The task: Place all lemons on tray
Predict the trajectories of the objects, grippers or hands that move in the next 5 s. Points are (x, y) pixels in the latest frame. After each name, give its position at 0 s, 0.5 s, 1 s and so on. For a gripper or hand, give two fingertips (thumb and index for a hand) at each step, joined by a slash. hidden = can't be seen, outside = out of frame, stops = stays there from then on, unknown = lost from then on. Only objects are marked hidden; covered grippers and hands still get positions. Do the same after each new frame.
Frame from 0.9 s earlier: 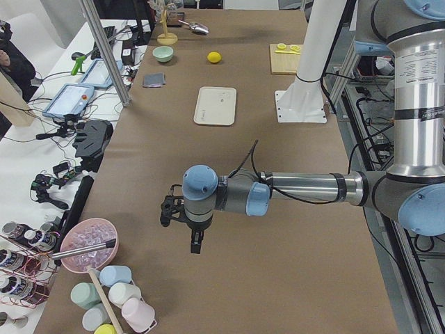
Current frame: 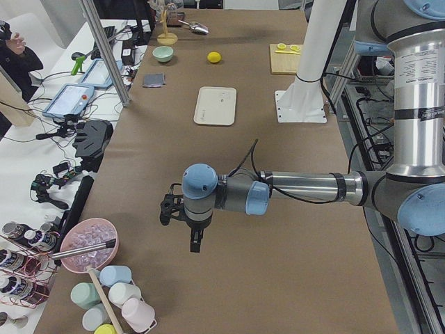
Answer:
yellow lemon: (214, 57) (214, 57) (214, 57) (214, 57) (214, 57) (214, 57) (214, 57) (214, 57) (212, 59) (208, 61) (209, 67)
green lemon: hidden hidden (202, 180) (202, 180) (202, 180) (202, 180) (202, 180) (202, 180) (198, 174) (193, 168) (195, 153)
left gripper: (195, 252)/(196, 246) (194, 251)/(196, 245) (188, 229)/(189, 224) (187, 204)/(188, 199) (192, 183)/(192, 178) (197, 184)/(199, 178) (199, 186)/(200, 180) (198, 188)/(199, 181) (193, 183)/(195, 176) (187, 175)/(189, 168) (189, 160)/(191, 153)
right gripper: outside (215, 15)/(215, 13) (213, 25)/(213, 22) (213, 38)/(213, 35) (214, 49)/(214, 46) (212, 54)/(213, 51) (211, 57)/(212, 54) (211, 60)/(211, 56) (208, 62)/(209, 58) (204, 64)/(205, 60) (204, 69)/(205, 65)
hand on the left: (12, 40)/(17, 33) (7, 36)/(7, 27) (5, 38)/(3, 31) (4, 39)/(4, 33) (3, 39)/(4, 32) (3, 39)/(4, 33) (3, 39)/(4, 33) (3, 39)/(4, 33) outside outside outside

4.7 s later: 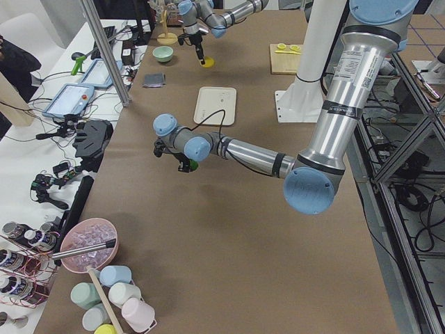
yellow lemon: (207, 62) (210, 71) (212, 79) (215, 88) stops
green lemon: (191, 165) (198, 145) (204, 126) (211, 107) (213, 109) (214, 111) hidden hidden (216, 107) stops
left gripper: (185, 172)/(187, 165) (192, 152)/(194, 145) (199, 131)/(201, 125) (206, 112)/(207, 107) (207, 114)/(208, 108) (205, 118)/(207, 112) (190, 130)/(192, 124) (173, 144)/(175, 138) (157, 169)/(159, 162) (164, 209)/(167, 201) (177, 236)/(179, 227)
right gripper: (203, 65)/(204, 61) (205, 73)/(206, 68) (207, 80)/(208, 76) (209, 87)/(210, 83) (202, 78)/(202, 74) (197, 68)/(197, 64) (204, 57)/(204, 54) (210, 46)/(210, 43) (212, 33)/(212, 31) (212, 16)/(212, 14) outside

